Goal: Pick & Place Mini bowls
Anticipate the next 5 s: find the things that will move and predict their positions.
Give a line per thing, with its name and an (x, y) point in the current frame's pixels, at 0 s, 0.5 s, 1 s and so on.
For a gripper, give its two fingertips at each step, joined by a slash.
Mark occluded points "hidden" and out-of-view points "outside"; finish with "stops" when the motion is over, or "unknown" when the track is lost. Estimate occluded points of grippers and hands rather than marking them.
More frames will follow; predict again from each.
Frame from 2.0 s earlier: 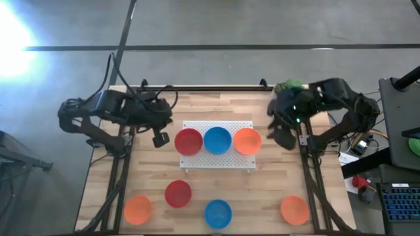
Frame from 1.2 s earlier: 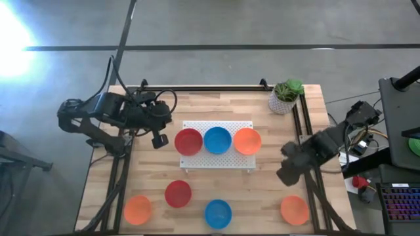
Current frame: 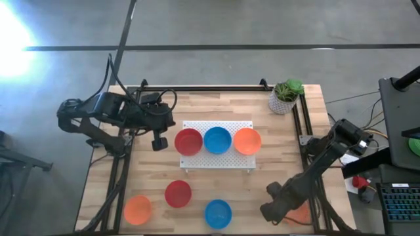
orange bowl: (295, 210) (294, 208) (293, 206) (302, 194) (305, 172) (289, 151) (271, 138) (255, 135) (248, 135) (249, 138) (250, 138)
robot's right gripper: (276, 214)/(283, 210) (275, 214)/(281, 210) (279, 211)/(280, 211) (291, 199)/(291, 199) (291, 184)/(291, 184) (280, 168)/(280, 168) (263, 142)/(263, 142) (252, 142)/(252, 142) (252, 149)/(252, 149) (251, 150)/(251, 150) (251, 151)/(250, 146)

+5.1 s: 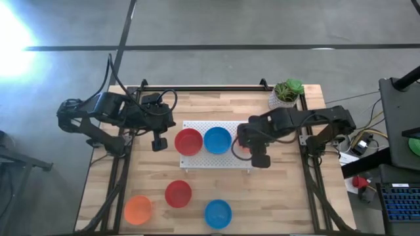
robot's left gripper: (175, 124)/(175, 124) (175, 124)/(175, 124) (175, 125)/(175, 125) (175, 126)/(175, 126) (175, 126)/(175, 126) (175, 125)/(175, 125) (174, 117)/(174, 117) (174, 118)/(174, 118) (169, 129)/(169, 129) (165, 156)/(165, 156) (162, 173)/(162, 173)
robot's right gripper: (250, 151)/(250, 145) (243, 144)/(243, 139) (242, 145)/(242, 141) (241, 145)/(241, 141) (255, 132)/(255, 130) (272, 130)/(272, 130) (271, 136)/(271, 136) (262, 139)/(262, 139) (267, 132)/(267, 132) (271, 130)/(271, 130) (272, 132)/(272, 132)

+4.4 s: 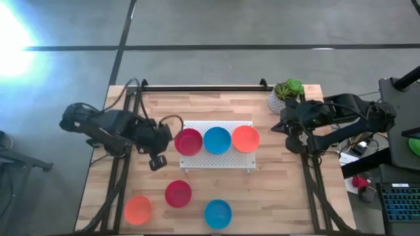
red bowl: (178, 194) (178, 194) (178, 194) (178, 194) (178, 194) (178, 194) (178, 195) (176, 198) (175, 204) (180, 193) (185, 170)
robot's left gripper: (165, 150)/(165, 150) (163, 172)/(163, 172) (161, 174)/(161, 177) (166, 183)/(167, 186) (170, 184)/(171, 186) (170, 183)/(171, 185) (173, 184)/(174, 187) (174, 188)/(174, 188) (175, 198)/(175, 198) (175, 186)/(175, 186) (181, 148)/(181, 148)

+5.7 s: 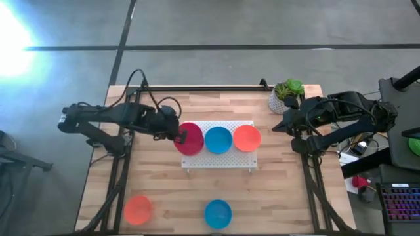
robot's left gripper: (178, 133)/(178, 133) (179, 134)/(180, 134) (178, 133)/(181, 135) (176, 138)/(179, 140) (177, 131)/(180, 133) (179, 130)/(179, 130) (181, 128)/(181, 128) (181, 132)/(181, 132) (172, 150)/(172, 150) (150, 183)/(150, 183) (150, 193)/(150, 193)

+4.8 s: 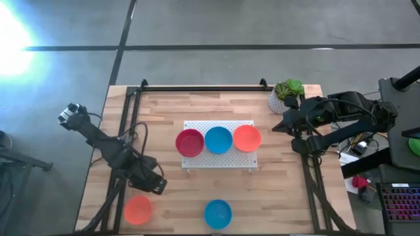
orange bowl: (138, 210) (138, 210) (138, 210) (138, 210) (139, 210) (139, 197) (140, 185) (153, 166) (177, 132) (196, 109) (207, 102)
robot's left gripper: (149, 190)/(149, 190) (149, 197)/(152, 198) (150, 202)/(153, 203) (148, 206)/(152, 207) (152, 209)/(155, 210) (155, 212)/(155, 212) (150, 207)/(150, 207) (162, 178)/(162, 178) (181, 149)/(181, 149) (196, 119)/(196, 119) (202, 112)/(202, 112)
robot's right gripper: (272, 130)/(272, 130) (272, 130)/(272, 130) (272, 130)/(272, 130) (272, 130)/(272, 130) (272, 130)/(272, 130) (271, 130)/(271, 130) (271, 130)/(271, 130) (269, 129)/(269, 129) (265, 124)/(265, 124) (258, 105)/(258, 105) (241, 104)/(241, 104)

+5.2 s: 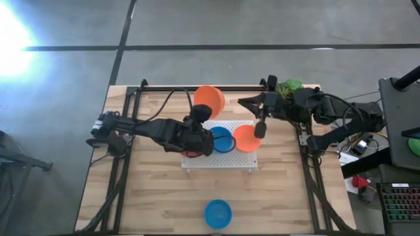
orange bowl: (209, 102) (209, 99) (209, 96) (209, 94) (210, 94) (212, 94) (225, 97) (241, 101) (250, 110) (253, 122) (255, 131)
robot's left gripper: (202, 109)/(202, 109) (202, 106)/(202, 106) (201, 102)/(201, 102) (200, 99)/(200, 99) (200, 99)/(200, 99) (202, 100)/(200, 102) (202, 100)/(200, 103) (201, 100)/(201, 104) (194, 99)/(198, 103) (195, 102)/(198, 106) (195, 102)/(198, 106)
robot's right gripper: (239, 101)/(239, 100) (228, 99)/(231, 92) (220, 96)/(224, 89) (221, 91)/(225, 86) (224, 86)/(224, 86) (224, 88)/(224, 87) (231, 80)/(231, 80) (247, 81)/(247, 81) (259, 107)/(259, 107) (257, 117)/(257, 117) (258, 119)/(258, 119)

